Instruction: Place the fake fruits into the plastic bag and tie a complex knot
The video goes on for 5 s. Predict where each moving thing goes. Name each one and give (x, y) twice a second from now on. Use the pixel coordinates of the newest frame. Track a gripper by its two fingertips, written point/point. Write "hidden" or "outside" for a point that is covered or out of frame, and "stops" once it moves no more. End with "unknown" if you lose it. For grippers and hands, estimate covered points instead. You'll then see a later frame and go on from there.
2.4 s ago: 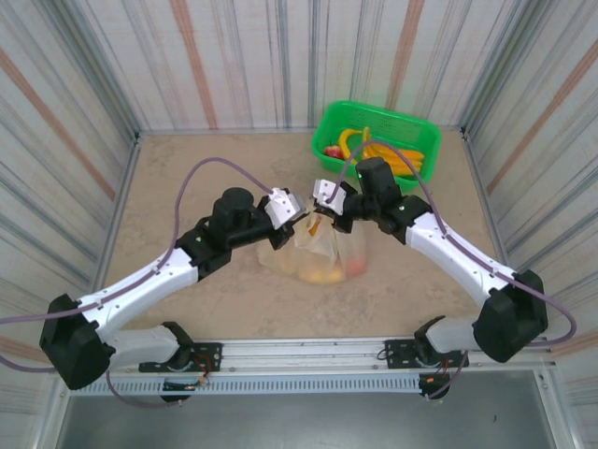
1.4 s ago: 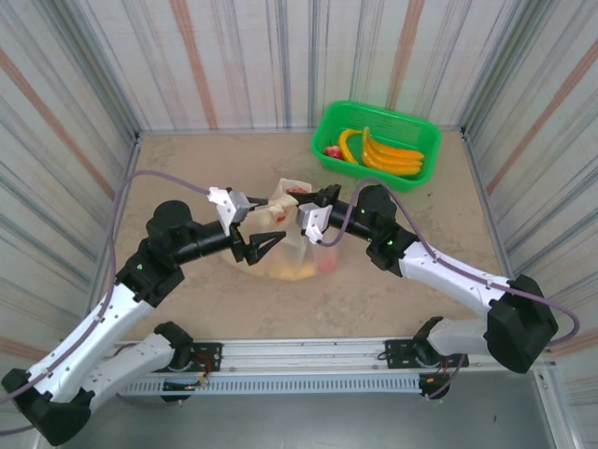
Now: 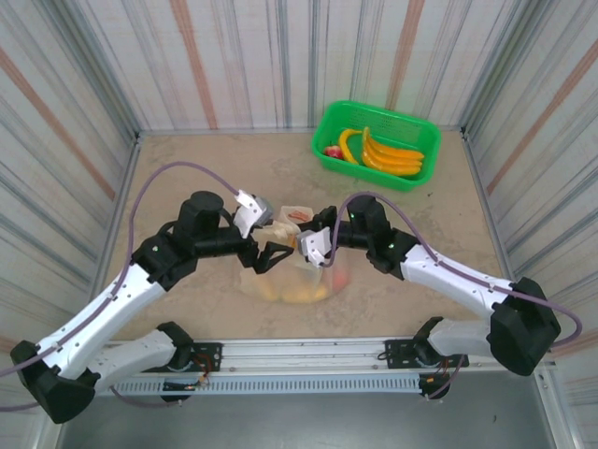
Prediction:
translucent plastic bag of fruit: (293, 264) (290, 263) (290, 264) (291, 263) (294, 261) (294, 262) (290, 261) (283, 258) (275, 255) stops
robot's left gripper: (271, 224)/(291, 249) (262, 211)/(281, 218) (258, 205)/(273, 199) (239, 164)/(262, 161) (281, 220)/(290, 222) (280, 229)/(280, 229) (279, 237)/(283, 238) (274, 230)/(277, 230) (241, 212)/(255, 212) (263, 209)/(269, 208) (272, 204)/(277, 203)
robot's right gripper: (294, 228)/(294, 228) (289, 229)/(289, 229) (289, 233)/(289, 233) (293, 229)/(293, 229) (297, 225)/(297, 225) (298, 235)/(298, 235) (292, 230)/(292, 230) (279, 211)/(279, 211) (274, 204)/(274, 204) (272, 206)/(272, 206) (278, 207)/(278, 206)

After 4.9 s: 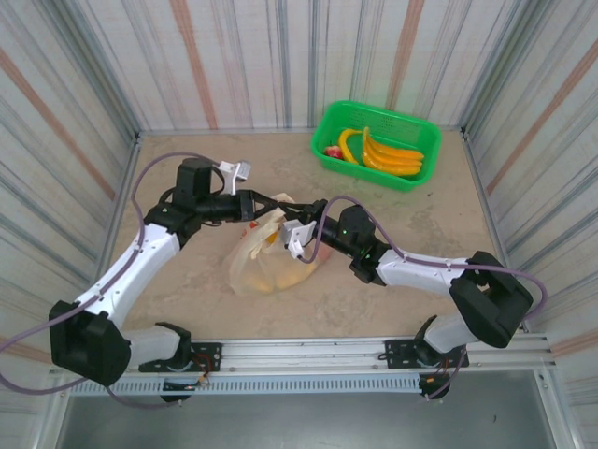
robot's left gripper: (271, 206)/(276, 205) (266, 203)/(269, 203) (273, 212)/(275, 211) (271, 206)/(272, 205) (275, 222)/(278, 219) (270, 221)/(273, 219) (270, 226)/(278, 223) (280, 218)/(280, 218) (275, 213)/(275, 213) stops
robot's right gripper: (278, 206)/(278, 206) (273, 211)/(273, 211) (274, 211)/(274, 211) (273, 211)/(273, 211) (273, 212)/(273, 212) (273, 211)/(273, 211) (272, 211)/(272, 211) (272, 212)/(272, 209) (290, 221)/(293, 206) (266, 288)/(269, 269) (251, 270)/(258, 254)

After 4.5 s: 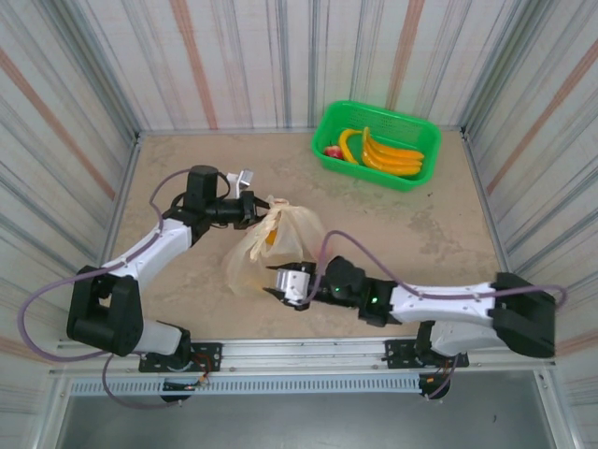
robot's left gripper: (278, 211)/(278, 211) (278, 211)/(278, 211) (278, 210)/(278, 210) (278, 210)/(278, 210) (277, 208)/(277, 208) (275, 213)/(275, 213) (273, 212)/(273, 212) (254, 186)/(254, 186) (231, 197)/(231, 197) (222, 210)/(223, 208) (184, 178)/(216, 173)
robot's right gripper: (265, 288)/(268, 269) (251, 270)/(258, 254) (255, 270)/(262, 255) (243, 268)/(249, 252) (230, 258)/(236, 244) (224, 251)/(231, 237) (222, 243)/(222, 243) (264, 253)/(264, 253) (339, 240)/(339, 240) (369, 237)/(377, 238) (382, 201)/(420, 203)

